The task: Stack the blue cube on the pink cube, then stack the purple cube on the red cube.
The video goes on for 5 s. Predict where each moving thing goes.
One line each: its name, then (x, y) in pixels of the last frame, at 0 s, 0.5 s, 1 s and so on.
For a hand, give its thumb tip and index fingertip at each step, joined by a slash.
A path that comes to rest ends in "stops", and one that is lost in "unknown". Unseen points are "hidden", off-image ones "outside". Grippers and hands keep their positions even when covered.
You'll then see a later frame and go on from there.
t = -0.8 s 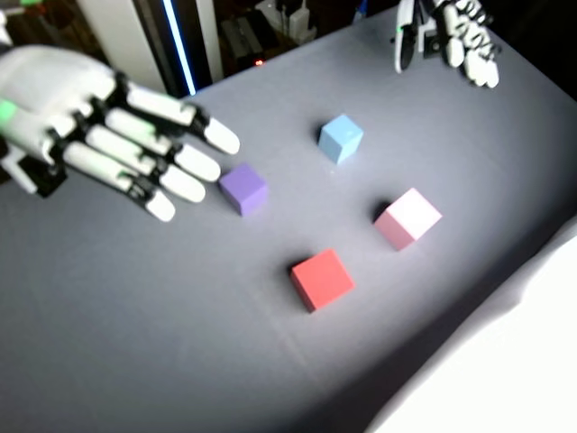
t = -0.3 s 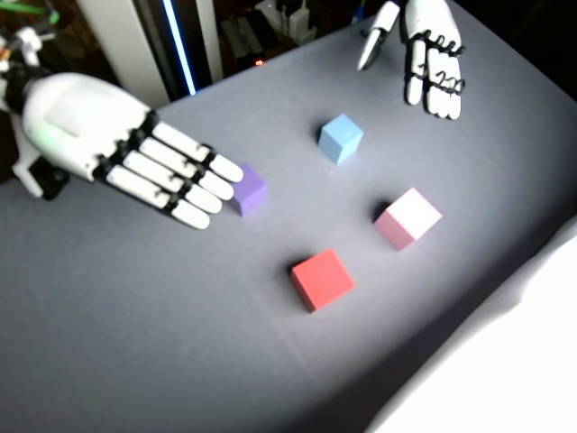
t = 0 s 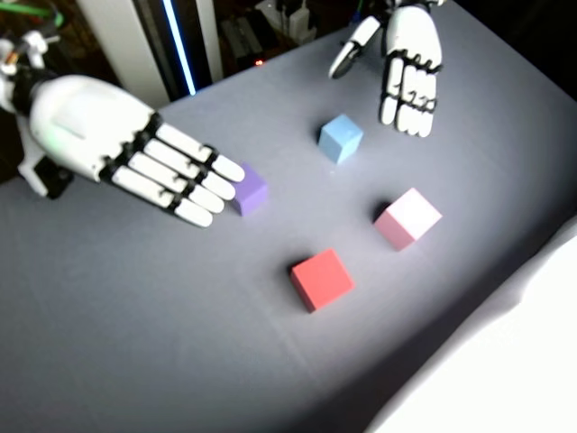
light blue cube: (341, 139) (341, 139) (339, 139) (362, 137) (402, 155) (420, 183) (423, 198) (427, 202) stops
left robot hand: (176, 155)/(243, 177) (176, 161)/(241, 183) (173, 165)/(237, 188) (171, 167)/(235, 191) (171, 167)/(235, 192) (172, 170)/(236, 196) (175, 171)/(237, 198) (187, 165)/(239, 192) (205, 162)/(247, 188) (220, 175)/(268, 196) (234, 183)/(283, 199)
right robot hand: (332, 77)/(387, 124) (319, 105)/(358, 157) (323, 119)/(345, 163) (351, 119)/(367, 161) (388, 136)/(412, 181) (402, 167)/(431, 211) (397, 184)/(442, 233) (394, 168)/(464, 219) (392, 125)/(472, 162) (391, 95)/(459, 115) (391, 87)/(453, 103)

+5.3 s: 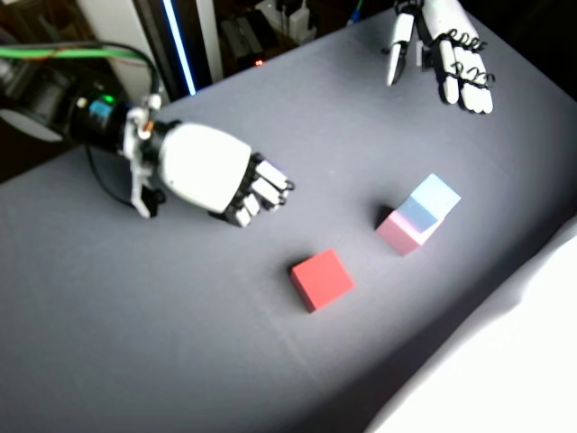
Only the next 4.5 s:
purple cube: (258, 185) hidden (330, 249) (339, 256) (334, 264) (326, 273) (318, 281) stops
left robot hand: (242, 180)/(281, 196) (290, 197)/(332, 215) (309, 239)/(354, 270) (315, 244)/(381, 292) (315, 244)/(386, 290) (314, 243)/(384, 283) (314, 242)/(383, 276) (297, 197)/(383, 216) (244, 133)/(309, 129) (207, 93)/(254, 75)
right robot hand: (389, 85)/(452, 103) (390, 82)/(453, 100) (387, 83)/(448, 102) (387, 82)/(447, 100) (387, 82)/(447, 100) (387, 82)/(447, 100) (388, 82)/(448, 100) (385, 79)/(446, 97) (396, 55)/(469, 48) (405, 37)/(487, 13)

